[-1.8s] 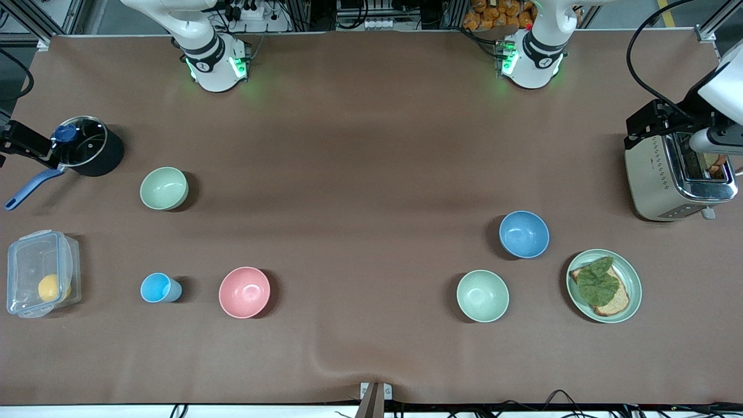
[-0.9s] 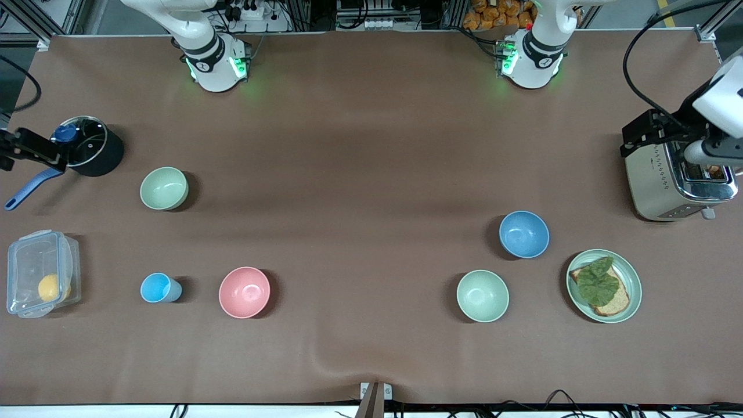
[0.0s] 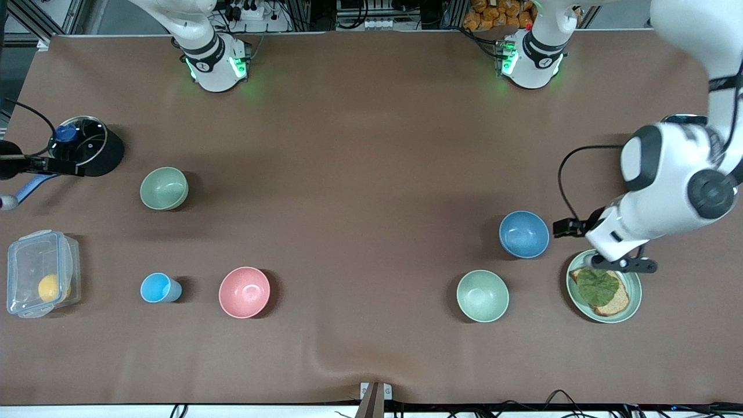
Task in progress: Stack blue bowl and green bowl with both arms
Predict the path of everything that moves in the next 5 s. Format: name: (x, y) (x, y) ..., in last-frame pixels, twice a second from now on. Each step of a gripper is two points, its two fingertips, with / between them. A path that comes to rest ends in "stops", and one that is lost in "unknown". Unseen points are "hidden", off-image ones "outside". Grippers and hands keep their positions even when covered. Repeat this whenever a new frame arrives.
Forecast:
green bowl: (164, 188) (164, 188) (164, 188) (164, 188) (162, 188) (171, 187) (214, 186) (270, 182) (320, 178) (346, 176) (346, 176)
blue bowl: (524, 235) (524, 235) (524, 235) (527, 243) (533, 247) (521, 248) (510, 246) (504, 246) (499, 245) (489, 243) (457, 229)
robot's left gripper: (556, 235)/(593, 238) (528, 245)/(559, 248) (526, 242)/(549, 244) (541, 246)/(543, 246) (557, 251)/(559, 251) (541, 249)/(543, 249) (527, 247)/(529, 246) (521, 245)/(523, 245) (518, 245)/(519, 245) (513, 244)/(515, 244) (478, 231)/(479, 231)
robot's right gripper: (47, 170)/(83, 173) (85, 186)/(117, 186) (116, 189)/(145, 189) (129, 191)/(152, 190) (139, 192)/(143, 192) (150, 190)/(151, 190) (187, 184)/(188, 185) (250, 178)/(251, 178) (306, 170)/(307, 170) (328, 170)/(329, 170) (322, 163)/(339, 174)

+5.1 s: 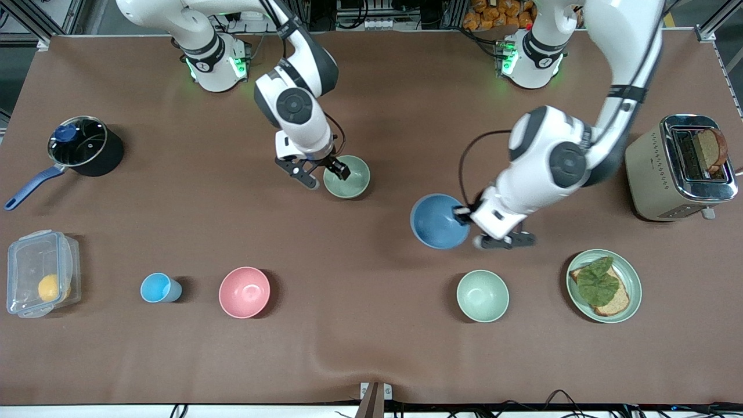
blue bowl: (440, 222) (403, 195) (358, 172) (353, 173) (349, 175) stops
robot's left gripper: (460, 222)/(461, 222) (423, 197)/(425, 197) (380, 173)/(381, 173) (368, 175)/(370, 175) (364, 174)/(365, 174) (350, 175)/(370, 174) (376, 204)/(410, 201) (450, 235)/(490, 229) (543, 244)/(587, 237) (581, 194)/(628, 190) (590, 157)/(640, 157)
robot's right gripper: (320, 161)/(341, 176) (309, 169)/(323, 195) (312, 175)/(322, 202) (314, 178)/(321, 205) (315, 178)/(322, 205) (314, 179)/(321, 206) (313, 179)/(321, 206) (278, 177)/(291, 203) (216, 170)/(234, 194) (154, 171)/(177, 191) (88, 166)/(118, 180)

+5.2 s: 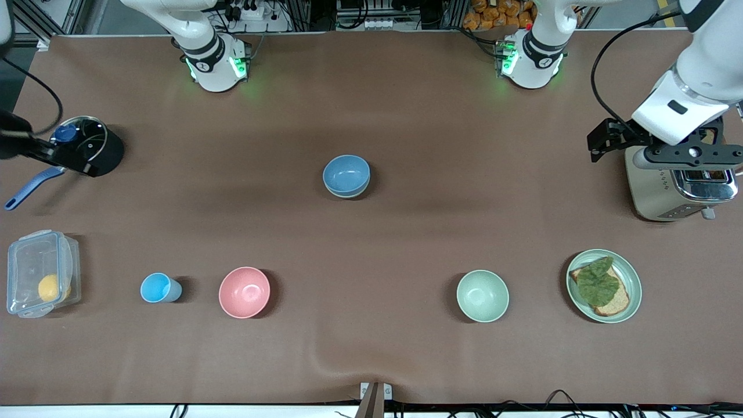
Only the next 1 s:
robot's left gripper: (593, 160)/(643, 161) (602, 145)/(652, 149) (606, 143)/(656, 146)
robot's right gripper: (62, 161)/(96, 173) (35, 155)/(76, 164) (33, 156)/(76, 163)

